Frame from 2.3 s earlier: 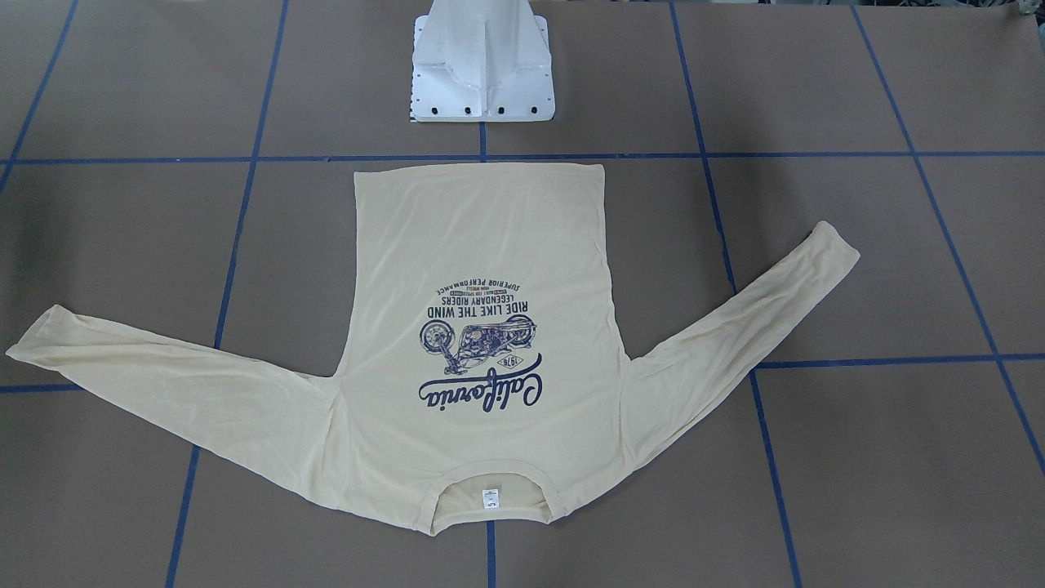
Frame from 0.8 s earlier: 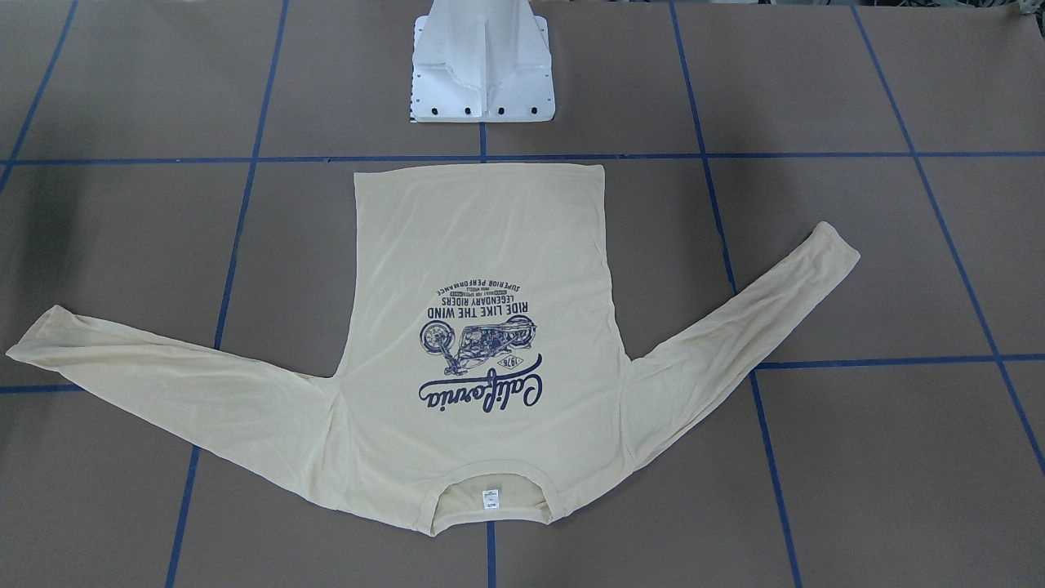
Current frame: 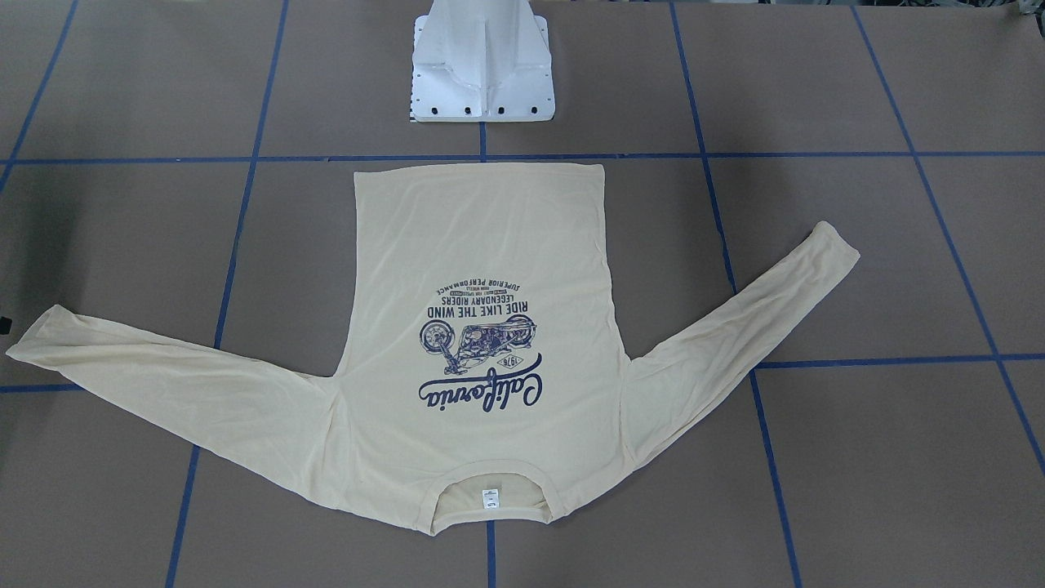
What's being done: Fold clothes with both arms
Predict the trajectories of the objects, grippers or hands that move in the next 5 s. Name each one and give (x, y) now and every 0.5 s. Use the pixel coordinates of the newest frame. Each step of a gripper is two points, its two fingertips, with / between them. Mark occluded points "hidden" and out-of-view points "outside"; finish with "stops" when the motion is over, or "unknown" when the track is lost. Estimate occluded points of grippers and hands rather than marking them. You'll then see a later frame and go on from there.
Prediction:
cream long-sleeve shirt: (462, 354) (462, 354) (462, 354) (462, 354) (462, 354) (462, 354) (462, 354) (470, 354) (488, 353) (505, 351) (511, 350)
robot's right gripper: (9, 326)/outside (31, 336)/outside (38, 355)/outside (36, 364)/outside (32, 356)/outside (35, 357)/outside (32, 355)/(31, 355) (53, 356)/(52, 356) (272, 398)/(271, 398) (491, 432)/(490, 431) (613, 408)/(611, 408)

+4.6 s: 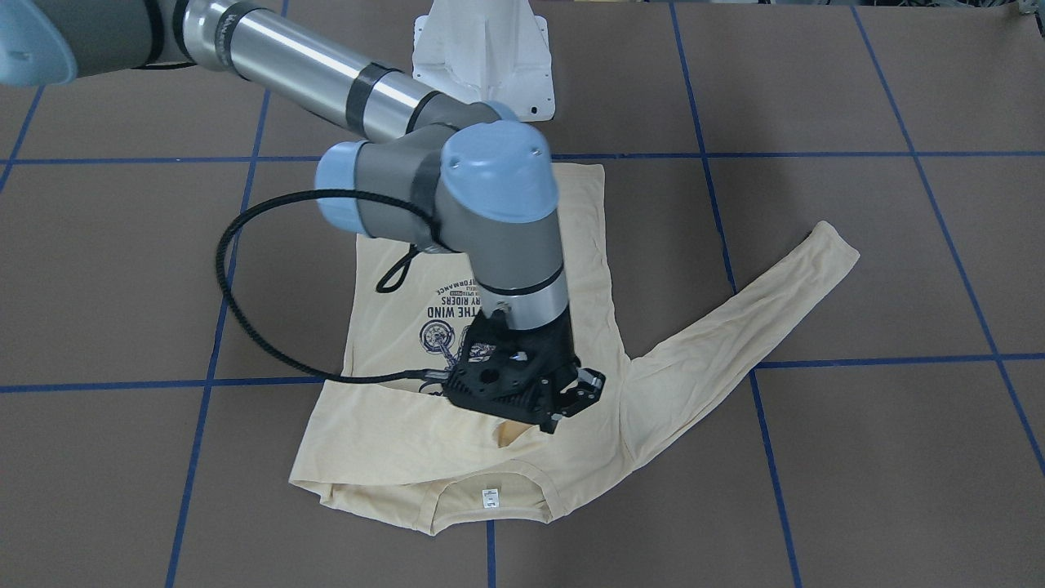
robot's left gripper: outside outside outside outside (1043, 253)/(980, 233) (932, 269)/(885, 254) (906, 270)/(861, 258) (890, 266)/(844, 253) (885, 262)/(840, 251) (872, 262)/(845, 255) (857, 259)/(854, 258)
robot's right gripper: (539, 427)/(537, 427) (629, 403)/(627, 402) (651, 383)/(644, 382) (693, 372)/(638, 365) (698, 358)/(623, 350) (553, 351)/(487, 345) (459, 323)/(397, 319) (438, 309)/(378, 306) stops

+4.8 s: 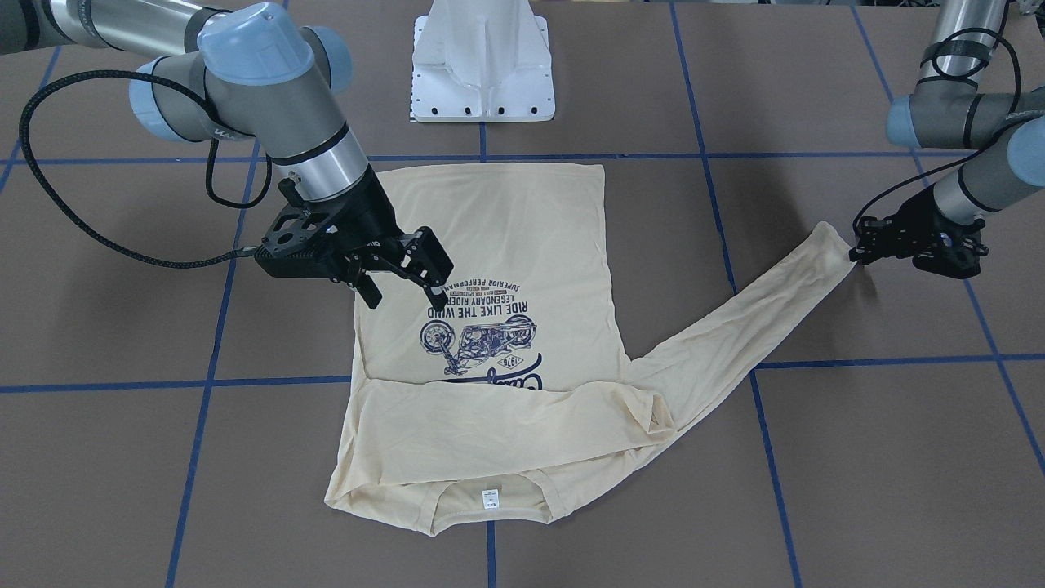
robot's left gripper: (868, 261)/(846, 256) (847, 252)/(846, 252) (842, 240)/(841, 240) (862, 252)/(841, 246) (861, 256)/(841, 250) (860, 258)/(840, 252) (860, 258)/(840, 253) (856, 258)/(843, 255) (848, 257)/(847, 257) (824, 251)/(824, 251) (702, 275)/(701, 275)
robot's right gripper: (439, 307)/(379, 304) (437, 306)/(377, 304) (421, 303)/(362, 300) (420, 303)/(361, 300) (419, 303)/(360, 300) (419, 304)/(360, 301) (418, 304)/(359, 301) (418, 305)/(359, 302) (417, 305)/(359, 301) (399, 304)/(341, 301) (271, 302)/(211, 301)

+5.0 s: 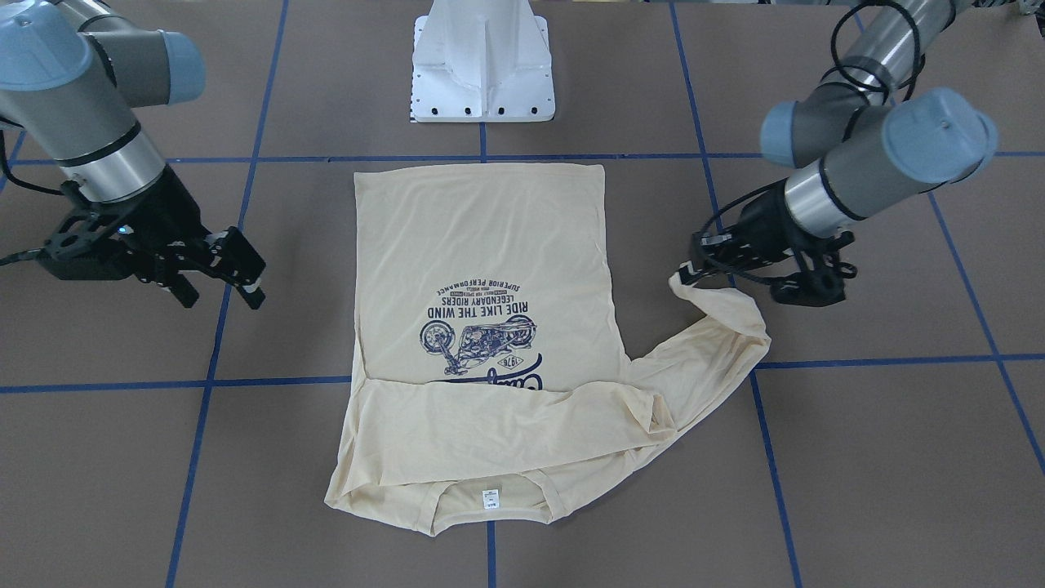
robot's left gripper: (689, 277)/(689, 277) (508, 337)/(507, 337) (390, 358)/(389, 359) (349, 369)/(348, 369) (358, 349)/(323, 352) (463, 287)/(410, 290) (575, 259)/(530, 250) (611, 251)/(567, 240) (613, 251)/(569, 241) (614, 251)/(570, 241) (621, 244)/(577, 238)
robot's right gripper: (261, 303)/(201, 302) (142, 313)/(76, 310) (77, 308)/(9, 305) (73, 317)/(6, 314) (88, 321)/(24, 319) (222, 276)/(174, 268) (353, 206)/(313, 195) (380, 181)/(342, 170) (381, 180)/(344, 169) (373, 182)/(350, 175) (364, 174)/(363, 174)

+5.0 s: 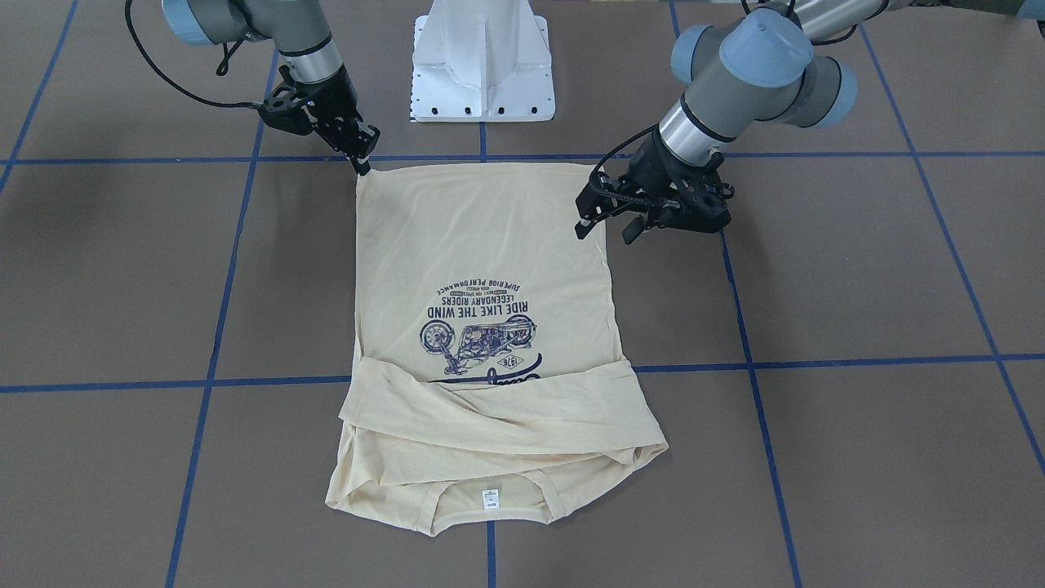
cream long-sleeve shirt: (488, 348) (488, 348) (488, 348) (488, 348) (488, 348) (488, 348) (488, 348) (482, 336) (475, 320) (471, 327) (468, 340)
robot's left gripper: (622, 242)/(579, 236) (625, 191)/(587, 194) (605, 160)/(573, 167) (607, 161)/(579, 167) (609, 163)/(586, 169) (607, 165)/(589, 170) (604, 167)/(590, 170) (593, 159)/(592, 159) (586, 127)/(586, 127) (584, 99)/(584, 99) (590, 175)/(590, 175)
robot's right gripper: (364, 174)/(363, 173) (363, 168)/(362, 168) (361, 168)/(360, 168) (358, 169)/(357, 168) (357, 169)/(356, 169) (357, 169)/(356, 169) (357, 169)/(356, 169) (355, 162)/(354, 162) (346, 116)/(345, 116) (335, 102)/(334, 101) (335, 185)/(334, 184)

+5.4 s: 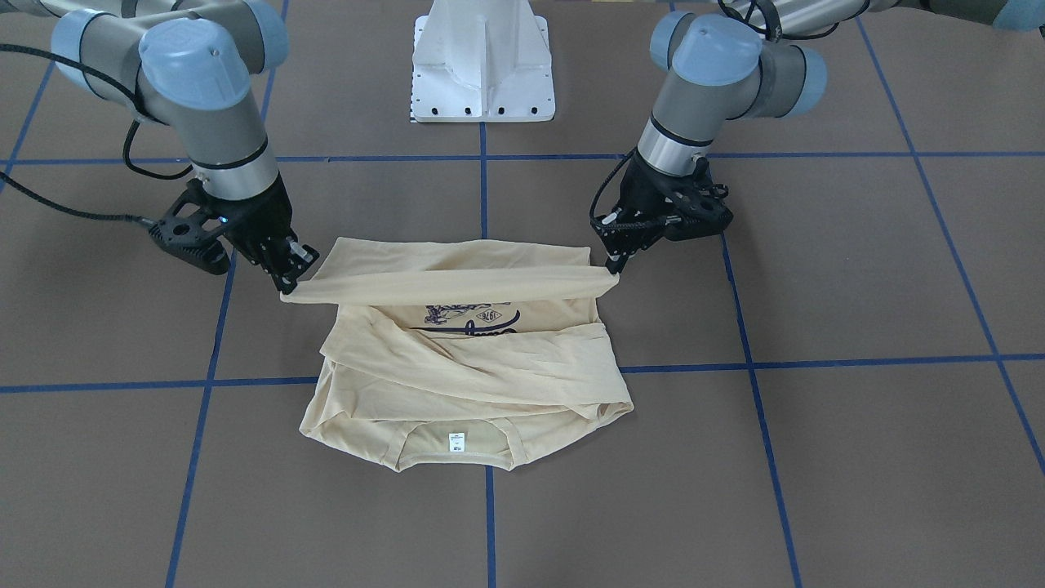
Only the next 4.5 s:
robot's left gripper: (612, 268)/(612, 268) (610, 332)/(610, 332) (609, 386)/(609, 386) (627, 412)/(627, 412) (629, 420)/(628, 420) (638, 430)/(629, 432) (646, 409)/(622, 413) (670, 378)/(647, 379) (684, 376)/(661, 377) (692, 378)/(669, 379)
robot's right gripper: (290, 286)/(289, 286) (288, 365)/(287, 364) (308, 414)/(307, 414) (301, 431)/(300, 430) (305, 433)/(304, 433) (327, 449)/(306, 439) (335, 425)/(279, 398) (324, 337)/(281, 310) (347, 309)/(309, 283) (353, 305)/(315, 279)

